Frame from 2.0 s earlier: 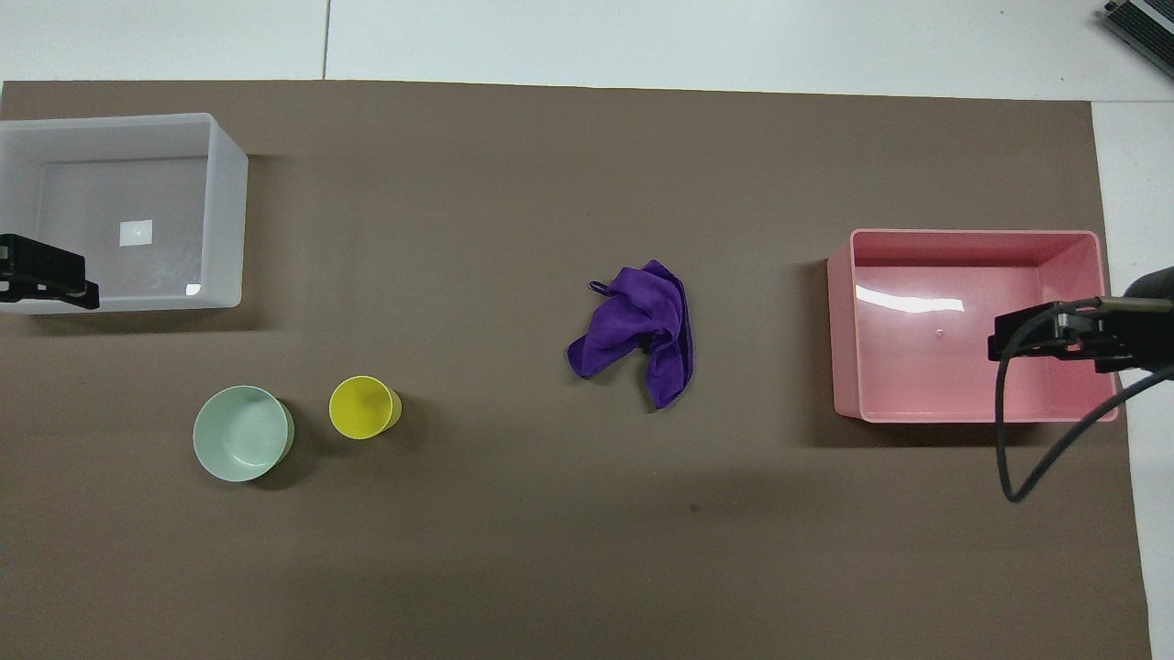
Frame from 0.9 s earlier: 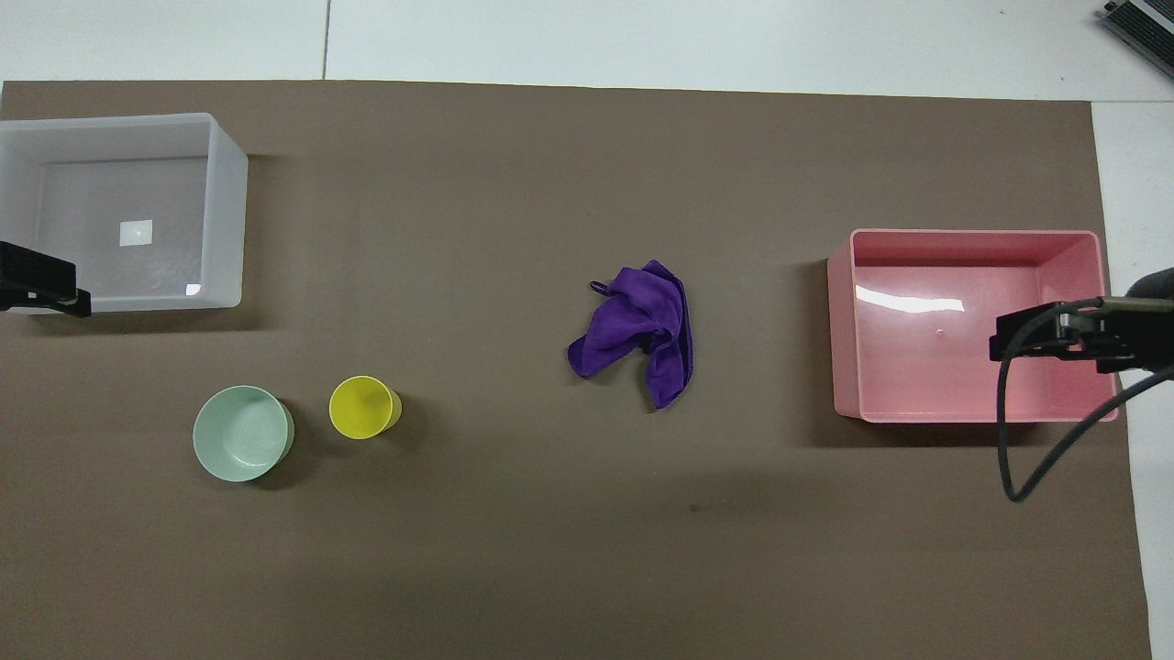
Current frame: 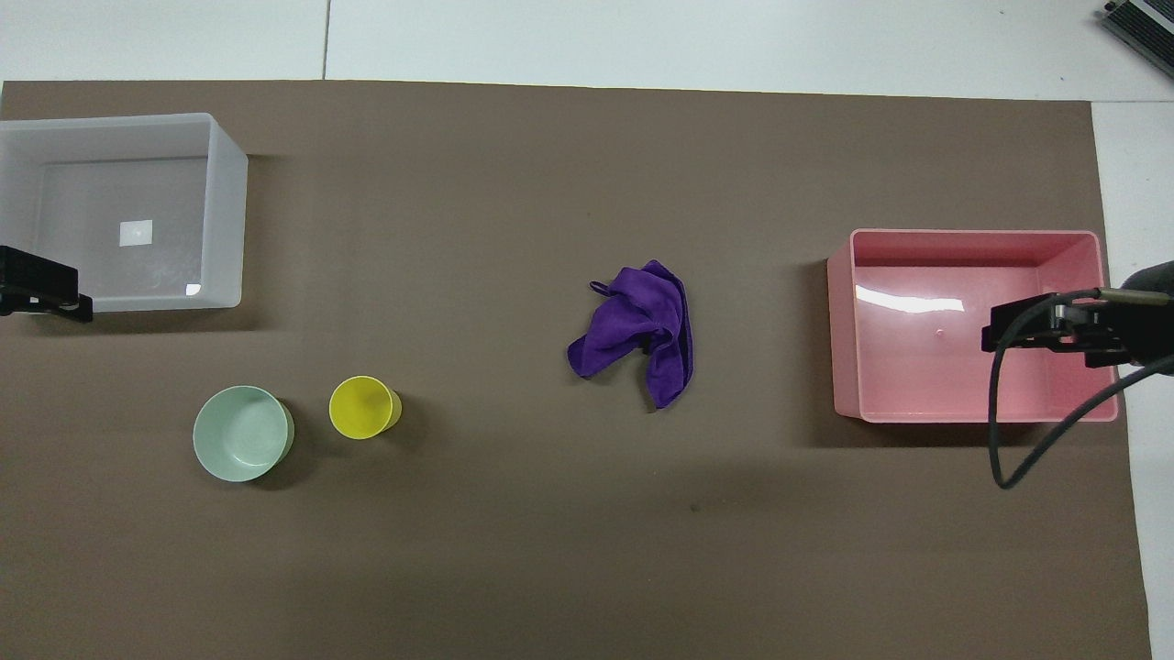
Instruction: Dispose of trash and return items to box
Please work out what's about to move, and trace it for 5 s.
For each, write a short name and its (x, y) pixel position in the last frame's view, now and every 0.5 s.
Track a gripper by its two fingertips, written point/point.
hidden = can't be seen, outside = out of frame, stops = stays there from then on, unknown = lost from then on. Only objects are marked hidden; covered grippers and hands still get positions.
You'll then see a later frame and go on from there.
pale green bowl: (242, 433) (242, 433) (242, 433) (242, 433) (237, 438) (226, 452) (159, 422) (90, 310) (119, 217) (150, 226) (149, 227)
purple cloth: (637, 330) (637, 330) (637, 330) (637, 330) (637, 330) (638, 330) (671, 321) (812, 292) (976, 299) (936, 336) (928, 341)
robot's left gripper: (82, 309)/outside (103, 344)/(3, 366) (160, 400)/(80, 420) (216, 456)/(150, 470) (225, 470)/(186, 479) (201, 468)/(198, 469) (132, 440)/(129, 441) (42, 304)/(39, 304) (92, 236)/(90, 237) (116, 223)/(84, 234) (101, 231)/(29, 255)
robot's right gripper: (1087, 353)/(989, 339) (1054, 349)/(960, 338) (888, 311)/(808, 302) (745, 304)/(677, 299) (668, 326)/(636, 326) (662, 329)/(656, 328) (701, 307)/(693, 306) (886, 278)/(877, 277) (1036, 295)/(1027, 294) (980, 332)/(973, 331) (996, 312)/(949, 309)

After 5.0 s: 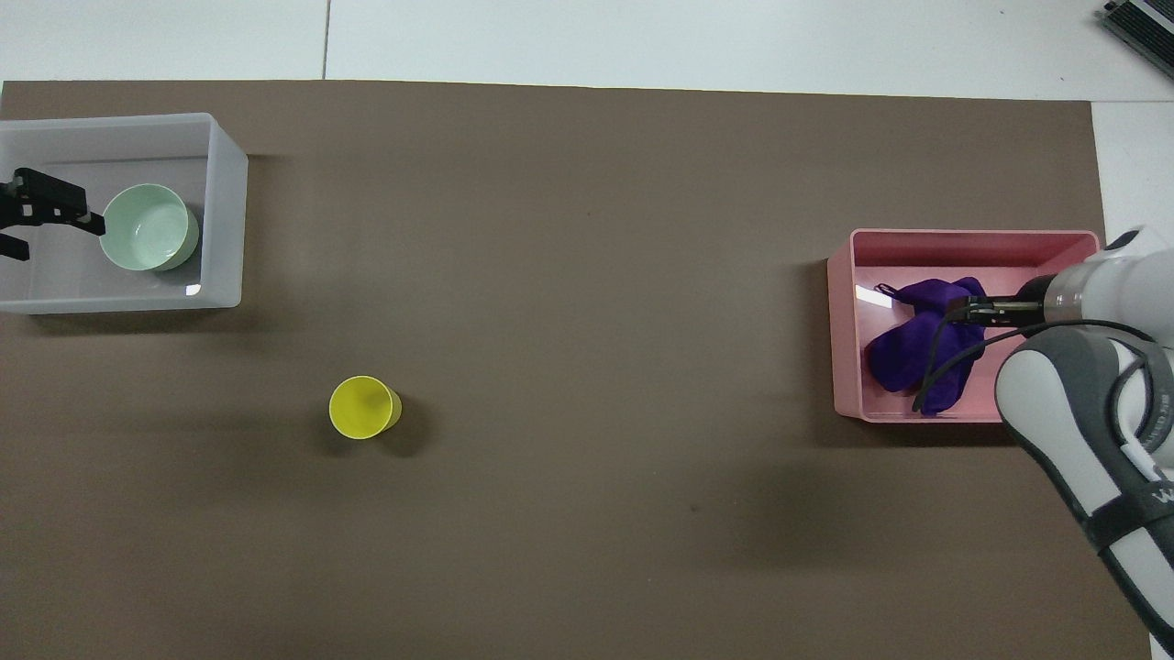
yellow cup: (365, 407) (365, 407) (364, 408) (346, 405) (264, 350) (109, 297) (94, 233) (121, 222) (138, 226) stops
robot's left gripper: (93, 224)/(22, 247) (275, 339)/(202, 350) (360, 408)/(299, 412) (343, 409)/(334, 410) (218, 351)/(213, 352) (43, 277)/(38, 279) (98, 239)/(94, 241) (101, 223)/(85, 229) (66, 213)/outside (150, 286)/(53, 304) (158, 348)/(63, 349)
robot's right gripper: (994, 316)/(952, 314) (978, 291)/(898, 281) (1076, 299)/(979, 288) (1148, 319)/(1042, 308) (1128, 328)/(1026, 318) (1126, 334)/(1024, 324) stops

